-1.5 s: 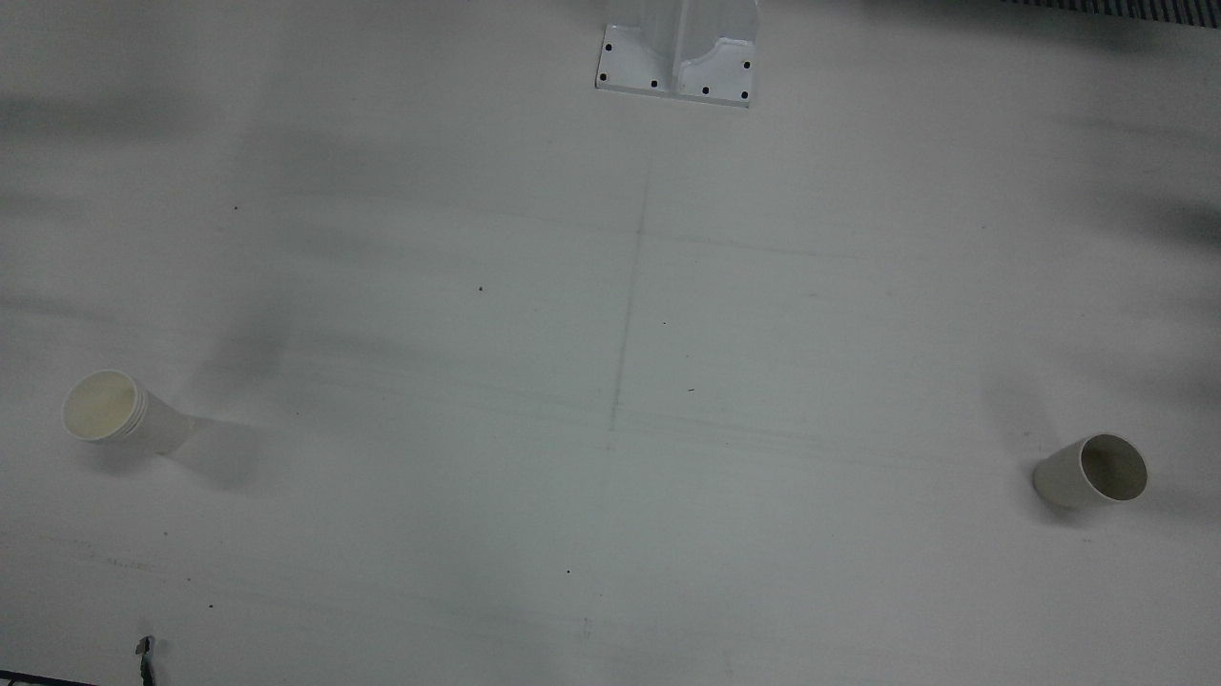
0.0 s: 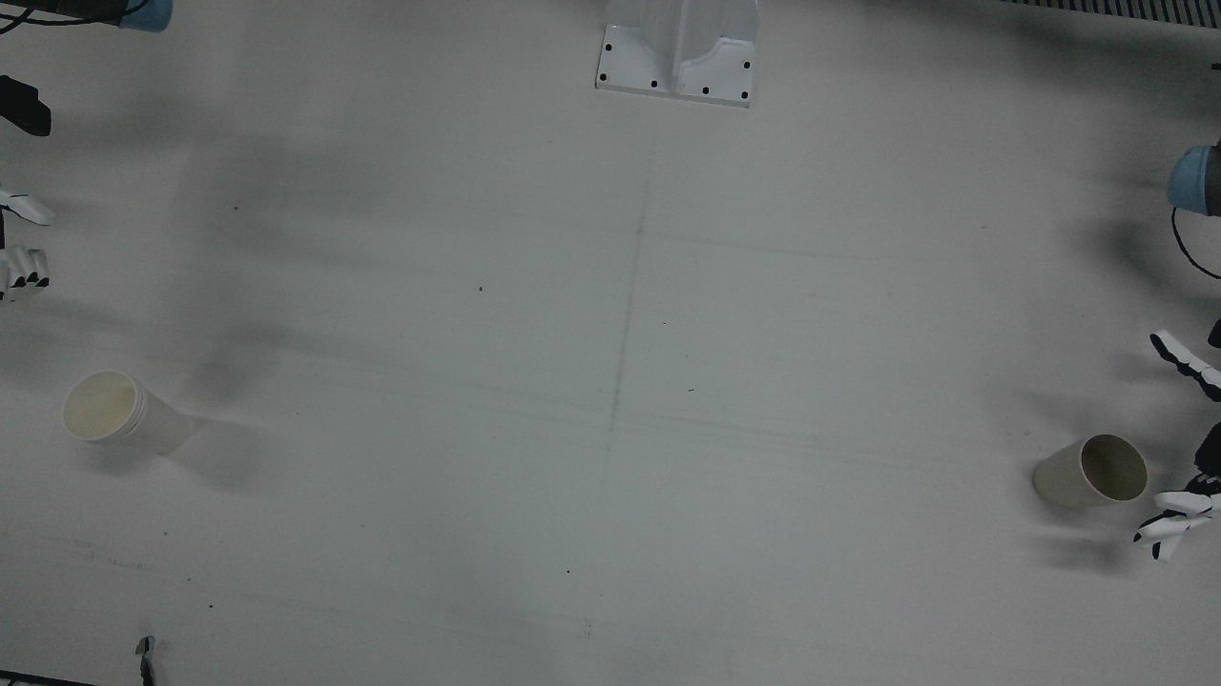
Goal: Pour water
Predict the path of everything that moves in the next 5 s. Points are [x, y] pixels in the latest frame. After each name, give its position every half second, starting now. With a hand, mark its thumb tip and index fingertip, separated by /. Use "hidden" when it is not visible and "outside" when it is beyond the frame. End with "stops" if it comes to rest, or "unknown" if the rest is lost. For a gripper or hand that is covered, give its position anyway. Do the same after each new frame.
left robot hand: [50, 219]/[44, 282] [51, 219]/[45, 282] [53, 219]/[46, 282] [50, 213]/[44, 279] [43, 210]/[38, 277] [34, 208]/[29, 275] [26, 206]/[20, 273] outside outside outside outside
right robot hand: [1152, 335]/[1156, 499] [1141, 360]/[1158, 519] [1131, 384]/[1160, 539] [1102, 387]/[1125, 534] [1086, 387]/[1102, 520] [1076, 387]/[1085, 505] [1066, 387]/[1068, 489] [1057, 400]/[1062, 487] [1048, 414]/[1058, 486] stops

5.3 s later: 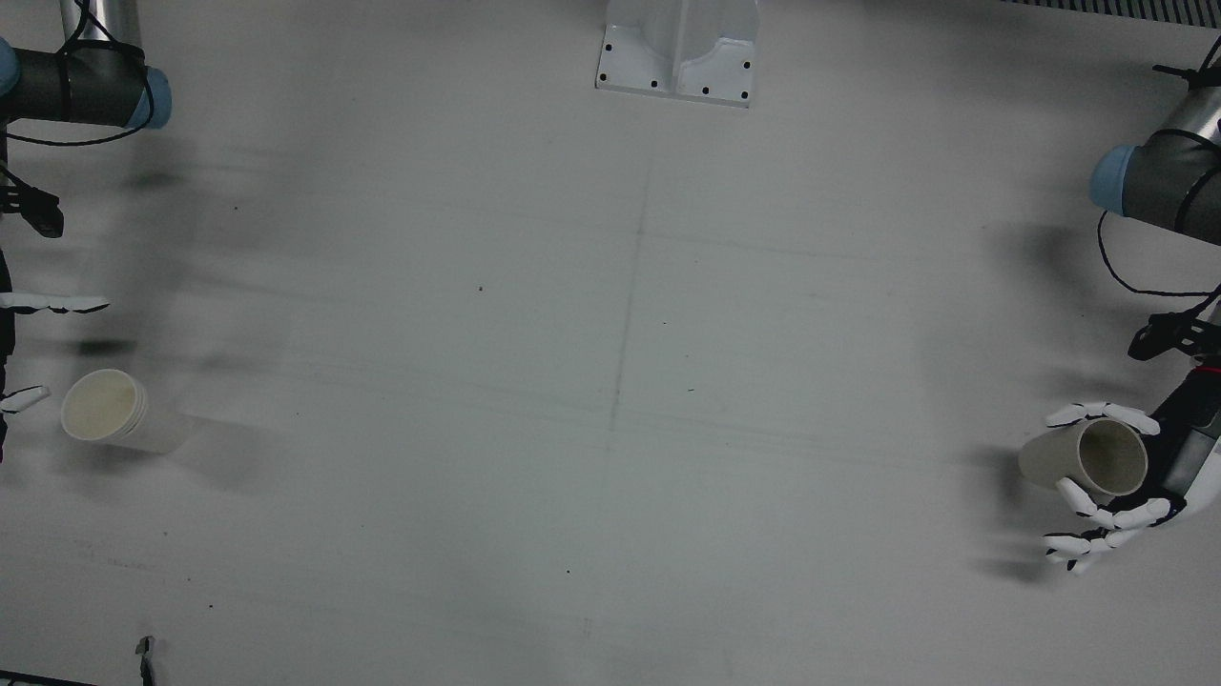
stack of white paper cups: [124, 414] [124, 414] [124, 414] [124, 414] [138, 406] [153, 399] [168, 391] [70, 344] [15, 318] hidden [496, 255]
beige cup: [1086, 457] [1088, 457] [1091, 456] [1093, 455] [1102, 449] [1110, 443] [1119, 437] [1079, 414] [925, 368] [680, 307] [631, 307]
left robot hand: [105, 303]/[48, 393] [117, 322]/[57, 409] [130, 341]/[66, 426] [143, 359]/[76, 443] [164, 372]/[111, 443] [186, 385]/[147, 442] [208, 397]/[184, 440] [114, 361]/[87, 398] [61, 341]/[32, 375] outside [500, 297]/[498, 316]
right robot hand: [1047, 421]/[1061, 482] [1050, 421]/[1063, 481] [1054, 420]/[1066, 481] [1057, 419]/[1068, 480] [1065, 414]/[1078, 474] [1074, 408]/[1088, 468] [1083, 403]/[1098, 462] [1039, 376]/[1052, 438] [889, 328]/[889, 388] [660, 264]/[634, 320] [634, 259]/[586, 319]

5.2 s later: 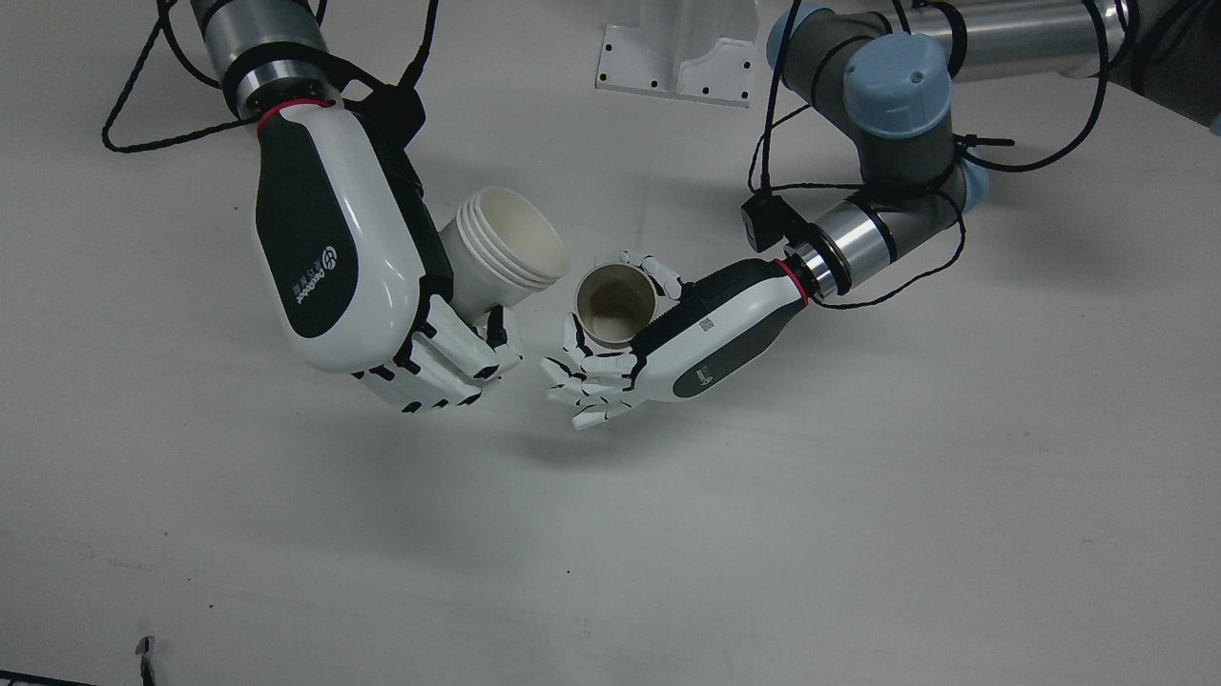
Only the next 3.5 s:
stack of white paper cups: [496, 255] [348, 274] hidden hidden hidden hidden hidden hidden
beige cup: [616, 307] [703, 339] [942, 402] [1219, 471] hidden hidden hidden [1160, 419]
left robot hand: [500, 297]/[498, 316] [379, 318]/[353, 330] outside outside outside outside outside outside
right robot hand: [626, 257]/[570, 318] [686, 292]/[659, 353] outside outside outside outside outside [1116, 383]/[1126, 431]

